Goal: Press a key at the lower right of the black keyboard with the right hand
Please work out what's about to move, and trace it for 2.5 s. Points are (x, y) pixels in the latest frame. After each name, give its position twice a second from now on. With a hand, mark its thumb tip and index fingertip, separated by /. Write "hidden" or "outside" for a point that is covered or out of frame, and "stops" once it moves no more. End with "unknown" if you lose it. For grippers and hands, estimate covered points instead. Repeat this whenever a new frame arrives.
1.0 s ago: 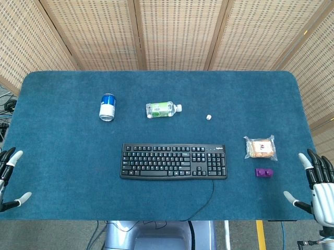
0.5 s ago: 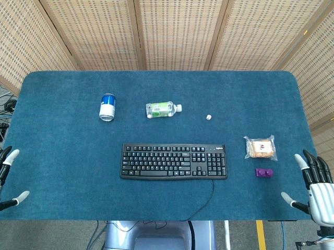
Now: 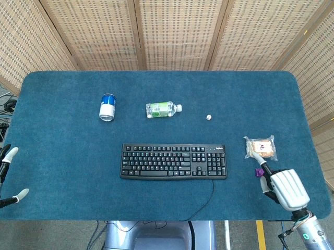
right hand: (262, 178)/(254, 154) (239, 186)/(223, 169) (232, 189)/(217, 174) (229, 188)/(214, 174) stops

